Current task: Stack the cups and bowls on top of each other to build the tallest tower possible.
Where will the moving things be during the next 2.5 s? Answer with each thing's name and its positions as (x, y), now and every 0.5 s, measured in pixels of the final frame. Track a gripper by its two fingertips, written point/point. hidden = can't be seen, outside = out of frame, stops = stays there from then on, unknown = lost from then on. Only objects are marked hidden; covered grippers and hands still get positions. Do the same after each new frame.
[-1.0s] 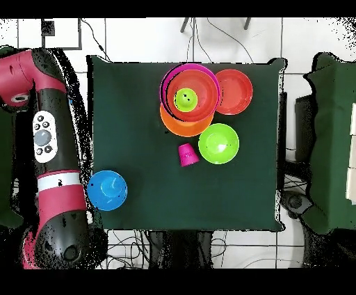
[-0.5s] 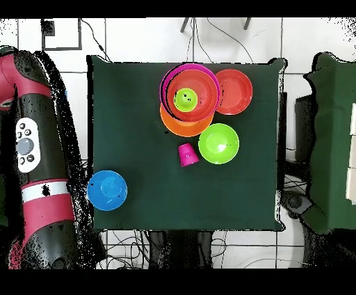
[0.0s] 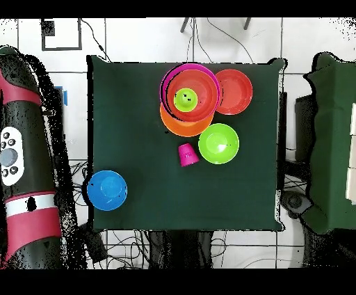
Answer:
gripper: (44, 100)/(51, 110) (55, 100)/(61, 111) (70, 95)/(76, 105) (93, 83)/(101, 93) (117, 76)/(125, 86) (123, 83)/(131, 93)

